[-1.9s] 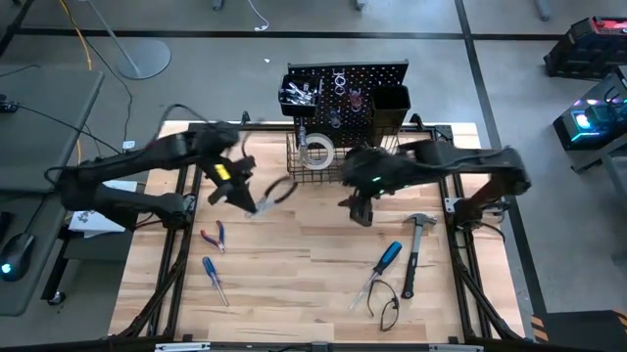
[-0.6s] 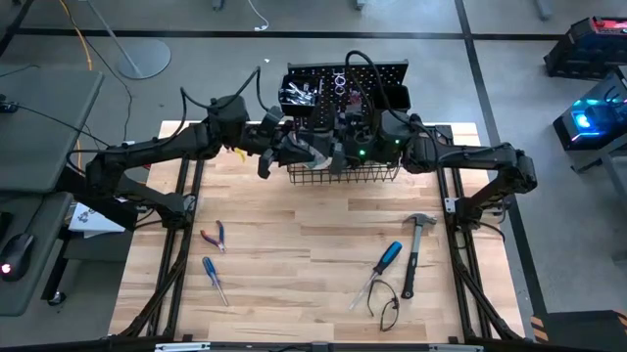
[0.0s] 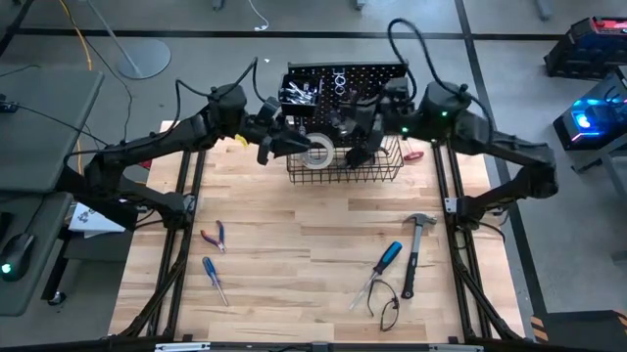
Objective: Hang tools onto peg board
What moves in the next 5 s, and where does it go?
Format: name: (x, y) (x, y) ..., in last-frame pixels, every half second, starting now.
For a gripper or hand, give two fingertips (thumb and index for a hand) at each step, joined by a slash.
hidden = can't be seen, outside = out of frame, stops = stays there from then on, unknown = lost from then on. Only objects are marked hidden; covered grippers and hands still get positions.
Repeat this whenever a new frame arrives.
robot's left gripper: (310, 142)/(308, 148) (292, 122)/(291, 132) (257, 75)/(264, 86) (269, 87)/(273, 95) (288, 88)/(290, 97) (295, 90)/(296, 99) (282, 81)/(285, 89) (257, 68)/(259, 76) (242, 72)/(244, 80) (235, 166)/(239, 171) (218, 214)/(228, 216)
robot's right gripper: (341, 105)/(341, 105) (384, 71)/(385, 71) (386, 88)/(388, 88) (382, 89)/(390, 86) (380, 89)/(388, 86) (376, 83)/(384, 80) (391, 57)/(400, 53) (399, 49)/(408, 45) stops

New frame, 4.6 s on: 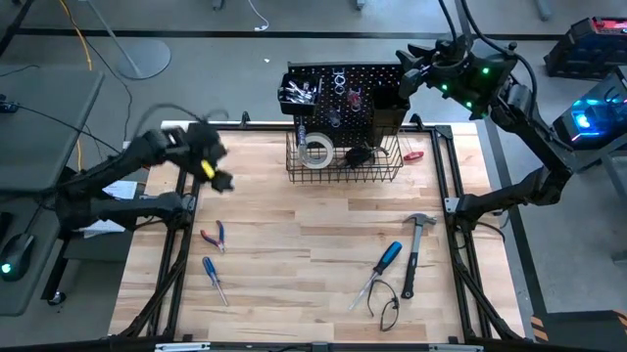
red and blue pliers: (216, 238) (216, 238) (216, 238) (227, 237) (246, 235) (250, 235) (251, 236) hidden hidden hidden hidden
robot's left gripper: (226, 183)/(232, 187) (218, 216)/(229, 217) (215, 232)/(227, 233) (224, 235)/(229, 236) (253, 219)/(253, 220) (250, 218)/(250, 220) (251, 230)/(249, 242) (246, 234)/(245, 248) (252, 239)/(252, 241) (278, 224)/(278, 226) (293, 186)/(293, 186)
robot's right gripper: (396, 51)/(404, 47) (396, 51)/(404, 46) (396, 51)/(405, 46) (396, 54)/(404, 48) (407, 51)/(415, 46) (383, 81)/(390, 75) (380, 91)/(386, 85) (382, 98)/(388, 92) (385, 97)/(391, 91) (382, 108)/(387, 101) (375, 108)/(378, 101)

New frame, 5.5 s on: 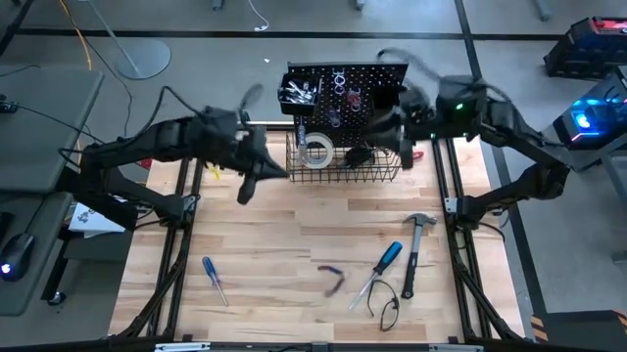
red and blue pliers: (333, 280) (334, 286) (334, 286) (335, 284) (341, 280) hidden hidden hidden hidden (395, 106) (395, 106)
robot's left gripper: (289, 175)/(289, 175) (275, 218)/(275, 218) (266, 223)/(266, 223) (265, 226)/(265, 226) (266, 222)/(266, 222) (267, 195)/(267, 195) (273, 186)/(273, 186) (273, 184)/(273, 184) (267, 183)/(267, 184) (261, 199)/(261, 199) (261, 203)/(261, 203)
robot's right gripper: (360, 141)/(361, 132) (352, 237)/(351, 228) (328, 284)/(333, 271) (334, 280)/(341, 268) (347, 260)/(348, 259) (382, 145)/(383, 145) (404, 64)/(405, 64) (391, 72)/(398, 73) (390, 79)/(404, 78) (375, 182)/(385, 174) (389, 240)/(402, 234)

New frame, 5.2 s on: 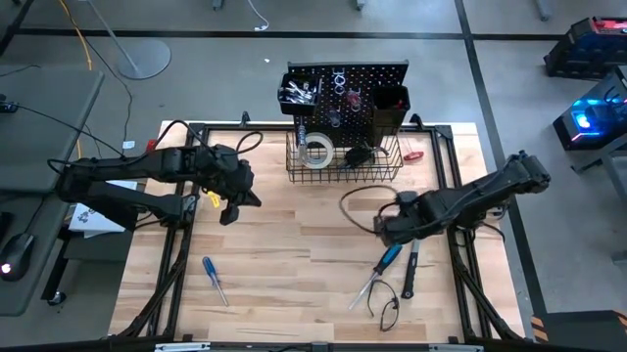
robot's left gripper: (260, 204)/(260, 204) (259, 195)/(259, 195) (259, 187)/(259, 187) (259, 185)/(259, 185) (259, 182)/(259, 182) (259, 178)/(259, 178) (261, 178)/(261, 178) (260, 174)/(260, 174) (259, 169)/(259, 169) stops
robot's right gripper: (390, 231)/(404, 230) (401, 187)/(402, 188) (413, 170)/(413, 170) (419, 123)/(419, 123) (451, 89)/(451, 89) (425, 96)/(425, 96) (422, 113)/(422, 113) (409, 141)/(409, 141) (405, 142)/(411, 142) (405, 147)/(414, 148) (409, 150)/(409, 150)

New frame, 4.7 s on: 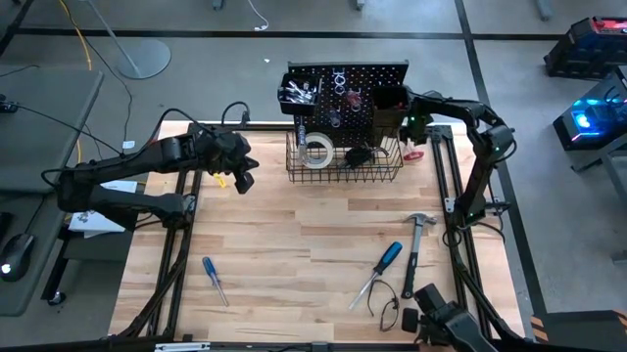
red T-handle hex key: (412, 154) (412, 151) (415, 134) (425, 80) (419, 27) (375, 69) (338, 170) (322, 192) (309, 185) (297, 199) (285, 219)
operator's hand: (419, 345)/(428, 333) (426, 348)/(432, 336) (432, 345)/(438, 332) (437, 339)/(445, 328) (442, 340)/(455, 330) outside outside outside outside outside outside
robot's left gripper: (257, 164)/(257, 164) (258, 164)/(258, 164) (258, 164)/(258, 164) (258, 164)/(258, 164) (259, 170)/(259, 170) (249, 137)/(249, 138) (264, 146)/(254, 147) (293, 186)/(290, 179) (266, 209)/(266, 204) (269, 198)/(267, 203) (257, 198)/(245, 211)
robot's right gripper: (406, 146)/(412, 147) (409, 149)/(410, 149) (418, 129)/(418, 129) (431, 84)/(431, 84) outside (361, 59)/(361, 59) (332, 178)/(332, 178) (311, 199)/(311, 199) (293, 192)/(293, 192) (277, 211)/(277, 211) (287, 219)/(287, 219)

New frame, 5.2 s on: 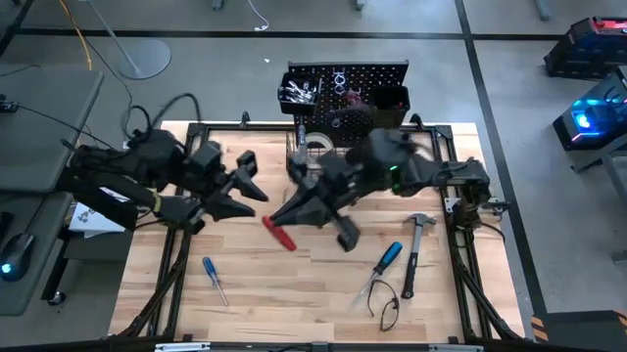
red T-handle hex key: (280, 227) (269, 236) (267, 237) (267, 238) (265, 237) (262, 237) (265, 236) (277, 227) (288, 213) (293, 208) (299, 201)
robot's left gripper: (265, 199)/(254, 212) (268, 223)/(254, 234) (270, 227)/(258, 237) (261, 232)/(257, 235) (255, 223)/(235, 229) (255, 231)/(233, 237) (247, 257)/(225, 262) (289, 247)/(272, 259) (303, 209)/(289, 225) (308, 207)/(297, 221) (303, 208)/(300, 212)
robot's right gripper: (275, 223)/(275, 223) (258, 232)/(258, 232) (257, 232)/(257, 232) (260, 235)/(260, 235) (259, 226)/(259, 226) (254, 232)/(254, 232) (268, 245)/(268, 245) (273, 225)/(273, 225) (283, 214)/(283, 214) (287, 214)/(287, 214) (282, 207)/(281, 205)

